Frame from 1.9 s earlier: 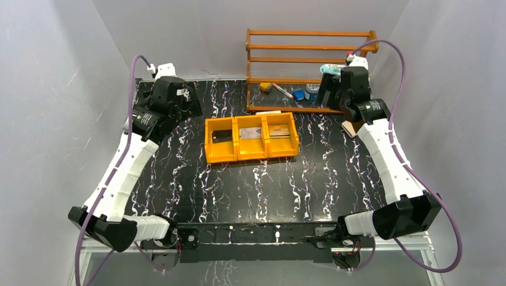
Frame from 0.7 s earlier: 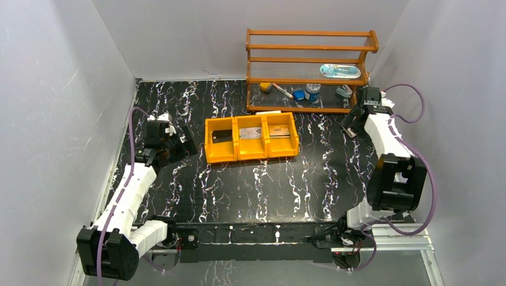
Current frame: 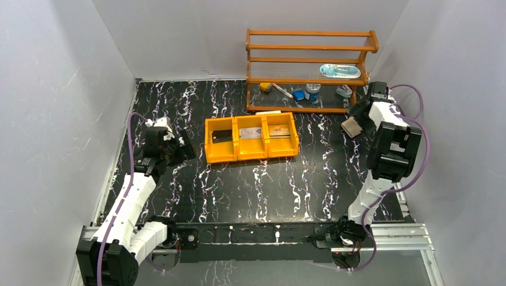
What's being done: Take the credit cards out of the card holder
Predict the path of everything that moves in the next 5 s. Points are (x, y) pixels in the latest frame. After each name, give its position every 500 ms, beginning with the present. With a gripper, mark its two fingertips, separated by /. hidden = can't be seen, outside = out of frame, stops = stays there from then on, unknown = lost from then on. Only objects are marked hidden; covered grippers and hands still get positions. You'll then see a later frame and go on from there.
tan card holder: (353, 127) (352, 128) (342, 141) (340, 145) (338, 151) (323, 164) (306, 168) (304, 169) (303, 170) (288, 182) (274, 191)
robot's right gripper: (350, 118)/(362, 130) (346, 122)/(357, 131) (335, 136)/(345, 142) (334, 128)/(350, 137) (331, 143)/(344, 149) (307, 165)/(316, 169) (304, 165)/(307, 166) (301, 161)/(316, 166) (294, 164)/(310, 167) (291, 168)/(300, 169) (271, 185)/(276, 186)

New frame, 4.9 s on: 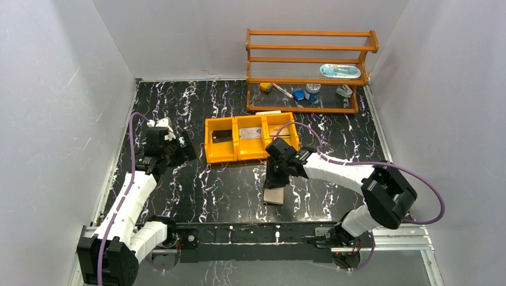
tan card holder: (274, 191) (273, 191) (273, 191) (272, 190) (264, 188) (256, 189) stops
robot's left gripper: (175, 160)/(197, 152) (176, 160)/(198, 152) (175, 160)/(197, 152) (174, 160)/(196, 152) (174, 160)/(196, 152) (174, 160)/(196, 152) (175, 160)/(197, 152) (196, 163)/(212, 156) (221, 183)/(234, 179) (226, 188)/(238, 183) (232, 194)/(244, 191)
robot's right gripper: (265, 186)/(269, 187) (258, 185)/(267, 187) (261, 195)/(274, 193) (268, 193)/(268, 193) (251, 187)/(251, 187) (268, 197)/(270, 198) (265, 177)/(271, 179) (258, 187)/(266, 187) (257, 191)/(265, 190) (257, 193)/(266, 193) (261, 193)/(263, 193)

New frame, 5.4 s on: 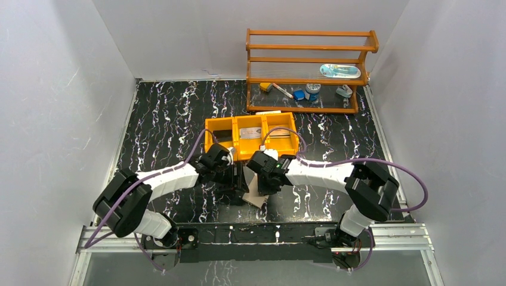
robot's left gripper: (236, 193)/(248, 191) (242, 191)/(253, 191) (245, 191)/(255, 190) (245, 191)/(255, 190) (245, 191)/(255, 191) (226, 182)/(243, 180) (203, 176)/(223, 170) (205, 178)/(226, 172) (225, 177)/(244, 176) (251, 184)/(263, 184) (258, 194)/(265, 194)
robot's right gripper: (261, 193)/(263, 193) (263, 190)/(266, 191) (270, 189)/(275, 189) (273, 187)/(278, 188) (274, 189)/(275, 189) (269, 182)/(269, 182) (243, 176)/(244, 176) (253, 174)/(253, 174) (273, 189)/(273, 189) (277, 191)/(277, 191) (275, 182)/(278, 184)

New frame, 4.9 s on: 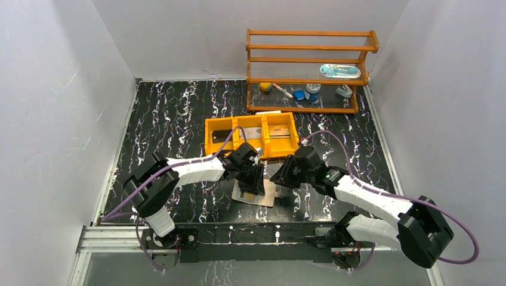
gold credit card: (247, 190) (246, 190) (246, 190) (247, 190) (248, 192) (249, 192) (252, 191) (255, 191) (253, 196) (255, 196) (257, 194)
robot's left gripper: (258, 193)/(264, 194) (250, 187)/(259, 187) (237, 189)/(244, 189) (240, 191)/(245, 192) (240, 192)/(245, 192) (240, 192)/(245, 192) (238, 195)/(243, 195) (238, 195)/(244, 195) (242, 194)/(249, 194) stops
robot's right gripper: (271, 179)/(274, 181) (267, 187)/(269, 187) (265, 186)/(267, 187) (256, 179)/(260, 180) (253, 187)/(257, 189) (253, 192)/(254, 192) (259, 189)/(259, 189) (259, 191)/(259, 191) (256, 195)/(256, 195) (261, 191)/(261, 191) (259, 193)/(262, 194)

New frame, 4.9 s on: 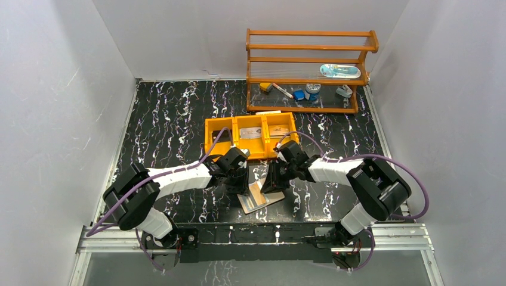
gold credit card: (257, 194) (257, 194) (259, 193) (259, 192) (260, 192) (262, 191) (264, 191) (265, 190) (265, 190) (265, 190) (268, 180)
robot's left gripper: (246, 194)/(249, 194) (246, 194)/(249, 194) (245, 194)/(249, 194) (246, 194)/(249, 194) (246, 194)/(249, 194) (245, 192)/(254, 193) (253, 195)/(261, 194) (256, 196)/(260, 196) (255, 196)/(259, 196) (252, 196)/(256, 196) (238, 192)/(251, 193)
robot's right gripper: (261, 191)/(264, 192) (261, 195)/(261, 195) (265, 192)/(265, 192) (263, 194)/(266, 195) (263, 193)/(263, 193) (266, 192)/(266, 192) (269, 191)/(269, 191) (268, 192)/(270, 193) (262, 190)/(265, 192) (264, 188)/(264, 188) (268, 179)/(268, 179)

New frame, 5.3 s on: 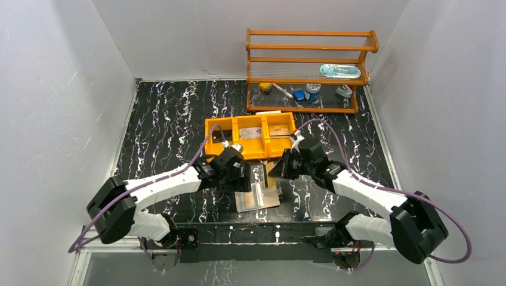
gold credit card: (270, 175) (279, 149) (279, 136) hidden hidden hidden hidden hidden (280, 132) stops
robot's left gripper: (233, 188)/(250, 189) (192, 162)/(215, 158) (182, 161)/(207, 158) stops
robot's right gripper: (269, 173)/(269, 173) (285, 147)/(285, 147) (283, 133)/(283, 133) (280, 126)/(280, 126) (278, 128)/(278, 128) (279, 128)/(279, 126) (279, 130)/(280, 124) (279, 132)/(281, 126) (277, 121)/(280, 119) (278, 142)/(282, 142) (282, 137)/(286, 137)

